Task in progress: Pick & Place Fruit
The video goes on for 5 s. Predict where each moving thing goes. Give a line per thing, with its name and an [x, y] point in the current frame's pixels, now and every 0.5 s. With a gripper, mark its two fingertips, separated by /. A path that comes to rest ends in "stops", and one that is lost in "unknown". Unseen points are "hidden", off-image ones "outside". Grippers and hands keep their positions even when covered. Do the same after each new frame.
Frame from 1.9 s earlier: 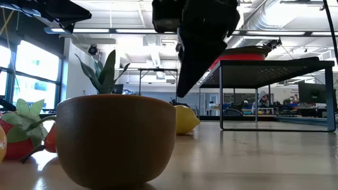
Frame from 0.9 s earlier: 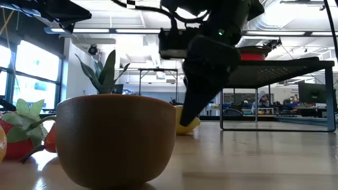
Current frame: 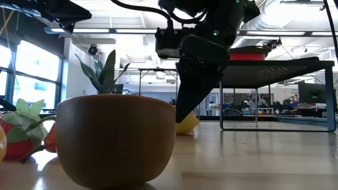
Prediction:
yellow lemon: [182, 120] [182, 119] [180, 113] [175, 35] [197, 0] [216, 20] [225, 38] [230, 50] hidden hidden hidden
robot's right gripper: [174, 120]/[177, 119] [174, 120]/[177, 119] [174, 113]/[176, 114] [169, 31]/[172, 43] outside/[196, 3] [211, 18]/[218, 20] [221, 40]/[229, 41] [226, 54]/[234, 54] [225, 58]/[235, 58] [223, 43]/[232, 44] [211, 16]/[214, 20]

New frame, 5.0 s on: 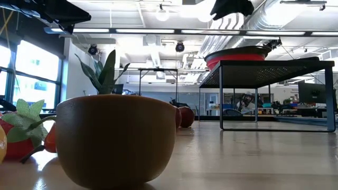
robot's left gripper: [91, 18]/[90, 17] [91, 19]/[90, 18] [91, 19]/[90, 18] [91, 19]/[90, 18] [89, 17]/[88, 15] [93, 33]/[92, 31] [99, 22]/[97, 20] [102, 29]/[100, 27] [135, 24]/[134, 22] outside outside
robot's right gripper: [211, 16]/[214, 20] outside outside outside outside outside [192, 11]/[192, 11] [223, 4]/[223, 4] outside outside outside

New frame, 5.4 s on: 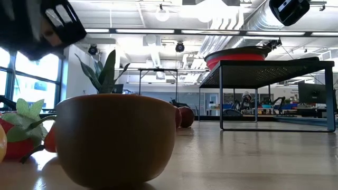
brown kiwi half: [116, 140] [128, 139] [141, 137] [194, 131] [214, 127] [217, 126] stops
robot's left gripper: [26, 43]/[7, 28] [18, 101]/outside [104, 143]/[99, 135] [192, 126]/[195, 122] [211, 122]/[215, 120] [216, 112]/[220, 109] [191, 32]/[193, 28] [136, 39]/[135, 38] [104, 43]/[103, 42] [99, 39]/[97, 37] [105, 39]/[103, 38]

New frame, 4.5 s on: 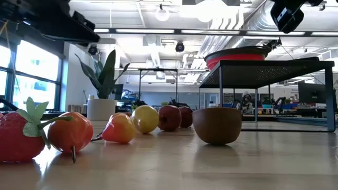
robot's right gripper: outside outside outside outside [199, 11]/[199, 11] [201, 40]/[202, 45] [200, 51]/[200, 69] [197, 61]/[198, 80] [207, 107]/[205, 116] [213, 127]/[210, 131] [214, 131]/[211, 133]

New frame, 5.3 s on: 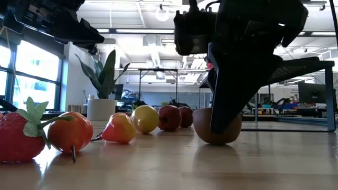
brown kiwi half: [217, 126] [218, 126] [218, 126] [217, 117] [216, 86] [216, 30] [220, 15] [224, 30] hidden hidden hidden
robot's left gripper: [103, 40]/[101, 38] [103, 40]/[101, 38] [103, 40]/[101, 38] [103, 40]/[101, 38] [103, 39]/[101, 38] [103, 39]/[101, 38] [107, 39]/[105, 38] [112, 41]/[110, 41] stops
robot's right gripper: [211, 131]/[210, 132] [213, 131]/[213, 133] [213, 131]/[213, 133] [212, 130]/[213, 133] [196, 64]/[201, 83] outside/[200, 10] [212, 10]/[218, 18] [217, 46]/[225, 50] [219, 61]/[226, 63] [219, 61]/[226, 63] [220, 51]/[229, 55]

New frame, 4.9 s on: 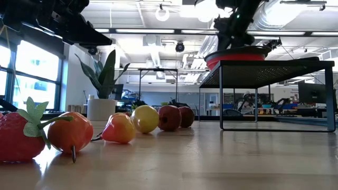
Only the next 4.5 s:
robot's left gripper: [112, 42]/[111, 42] [112, 42]/[111, 42] [112, 42]/[111, 41] [112, 42]/[111, 41] [111, 41]/[110, 40] [110, 43]/[109, 42] [97, 46]/[95, 44] [79, 30]/[76, 27] [92, 40]/[90, 38] [110, 28]/[109, 26]
robot's right gripper: [218, 58]/[228, 61] [221, 26]/[229, 34] outside/[206, 9] outside outside outside outside outside outside outside

